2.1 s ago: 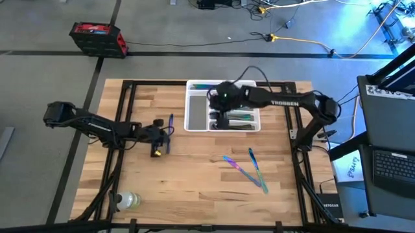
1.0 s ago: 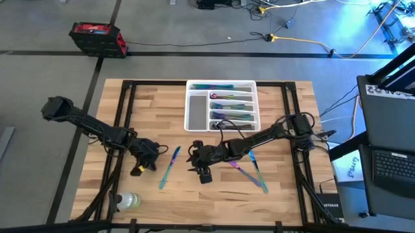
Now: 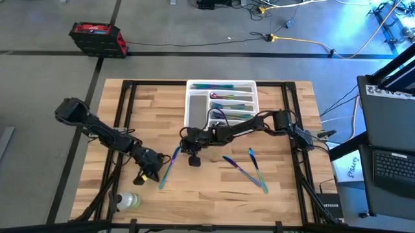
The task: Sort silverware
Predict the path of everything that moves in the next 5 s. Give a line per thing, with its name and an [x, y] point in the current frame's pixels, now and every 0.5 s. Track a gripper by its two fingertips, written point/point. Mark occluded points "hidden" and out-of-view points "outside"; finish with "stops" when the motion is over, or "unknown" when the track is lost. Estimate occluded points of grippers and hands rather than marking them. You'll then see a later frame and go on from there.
iridescent knife with teal handle: [170, 168] [170, 167] [170, 166] [170, 166] [172, 166] [174, 166] [180, 164] [184, 167] [186, 167] stops
robot's left gripper: [159, 182]/[159, 182] [176, 181]/[176, 181] [183, 165]/[183, 165] [170, 151]/[170, 151] [172, 149]/[172, 149] [173, 148]/[173, 148] [176, 150]/[176, 150] [188, 156]/[188, 156] [191, 159]/[191, 159] [185, 164]/[185, 164] [182, 165]/[182, 165]
robot's right gripper: [180, 152]/[180, 152] [183, 153]/[183, 153] [190, 155]/[190, 155] [179, 171]/[179, 171] [173, 179]/[173, 179] [180, 180]/[180, 180] [191, 184]/[191, 184] [189, 191]/[189, 191] [196, 189]/[196, 189] [201, 182]/[201, 182] [204, 177]/[204, 177]

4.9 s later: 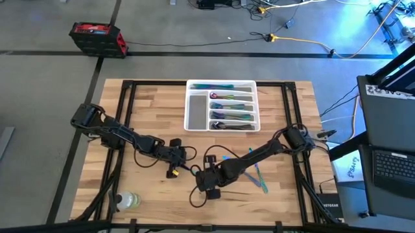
robot's left gripper: [182, 165]/[182, 165] [180, 167]/[180, 167] [178, 171]/[178, 171] [180, 168]/[180, 168] [185, 170]/[185, 170] [178, 165]/[178, 165] [178, 171]/[178, 171] [182, 177]/[182, 177] stops
robot's right gripper: [204, 178]/[204, 178] [200, 177]/[200, 177] [210, 174]/[210, 174] [214, 180]/[216, 172] [203, 184]/[205, 171] [200, 179]/[202, 168] [200, 181]/[202, 170] [203, 183]/[205, 175] stops

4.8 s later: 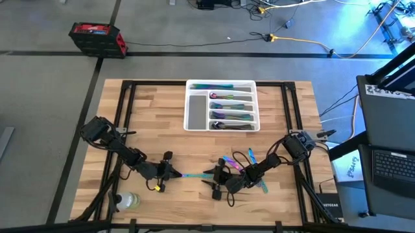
iridescent knife with teal handle: [189, 175] [189, 175] [190, 175] [192, 177] [189, 161] [195, 117] [213, 90] [216, 85] stops
robot's left gripper: [181, 176]/[181, 176] [181, 176]/[181, 176] [182, 176]/[182, 176] [188, 169]/[188, 169] [178, 143]/[178, 143] [184, 138]/[184, 138] [186, 124]/[186, 124] [187, 115]/[187, 115] [190, 117]/[190, 117] [190, 118]/[190, 118] [192, 126]/[192, 126]
robot's right gripper: [204, 182]/[206, 175] [205, 181]/[206, 176] [205, 179]/[206, 177] [204, 180]/[205, 177] [202, 167]/[202, 164] [205, 119]/[205, 116] [226, 90]/[227, 88] [227, 84]/[227, 82] [225, 84]/[225, 83] [224, 82]/[226, 77] [228, 119]/[231, 112]

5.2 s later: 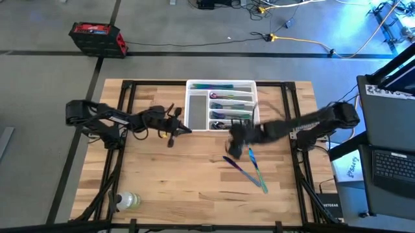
iridescent knife with purple blade: [242, 171] [242, 171] [241, 171] [237, 170] [224, 163] [211, 163] [205, 165] [205, 166] [205, 166] [203, 166] [200, 164]
robot's left gripper: [192, 133]/[192, 133] [198, 143]/[198, 143] [205, 157]/[204, 159] [204, 162]/[203, 164] [202, 167]/[202, 169] [202, 164]/[202, 166] [200, 168]/[200, 168] [197, 170]/[197, 170] [198, 172]/[198, 172] [194, 175]/[194, 175] [190, 171]/[190, 171]
robot's right gripper: [228, 142]/[231, 136] [240, 170]/[243, 164] [241, 175]/[244, 170] [237, 171]/[237, 171] [222, 163]/[222, 163] [208, 165]/[208, 164] [210, 167]/[210, 167] [218, 165]/[218, 165] [220, 161]/[220, 161] [219, 159]/[218, 156] [218, 160]/[217, 154]

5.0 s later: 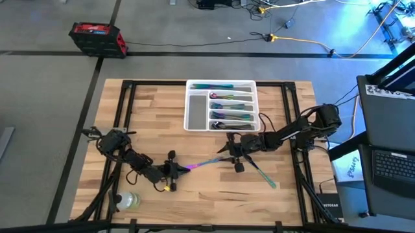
iridescent knife with purple blade: [200, 164] [200, 164] [200, 165] [200, 166] [200, 167] [200, 162] [202, 148] [205, 132] [209, 113] [212, 94] [213, 87]
robot's left gripper: [190, 171]/[190, 171] [192, 171]/[192, 171] [192, 170]/[192, 170] [192, 170]/[192, 170] [192, 169]/[192, 169] [192, 164]/[192, 164] [188, 149]/[188, 149] [193, 146]/[193, 146] [199, 146]/[199, 146] [196, 144]/[196, 144] [196, 145]/[196, 145]
robot's right gripper: [218, 160]/[217, 154] [216, 166]/[214, 157] [209, 170]/[207, 160] [212, 166]/[210, 159] [212, 165]/[211, 162] [211, 163]/[211, 162] [210, 158]/[209, 156] [214, 116]/[214, 114] [219, 86]/[219, 84] [215, 84]/[216, 83] [218, 83]/[219, 76]

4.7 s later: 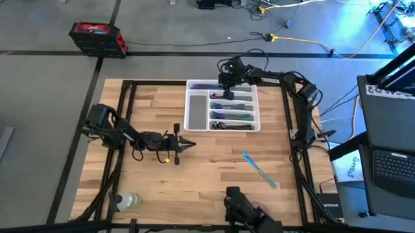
iridescent knife with blue blade: [259, 170] [259, 170] [259, 170] [259, 170] [258, 170] [254, 167] [248, 164] stops
robot's right gripper: [217, 86]/[217, 84] [221, 94]/[221, 85] [234, 146]/[236, 139] [254, 162]/[256, 157] [253, 161]/[253, 161] [246, 160]/[246, 160] [228, 152]/[228, 152] [235, 149]/[235, 149] [235, 154]/[235, 154] [235, 155]/[235, 155] [228, 154]/[228, 154]

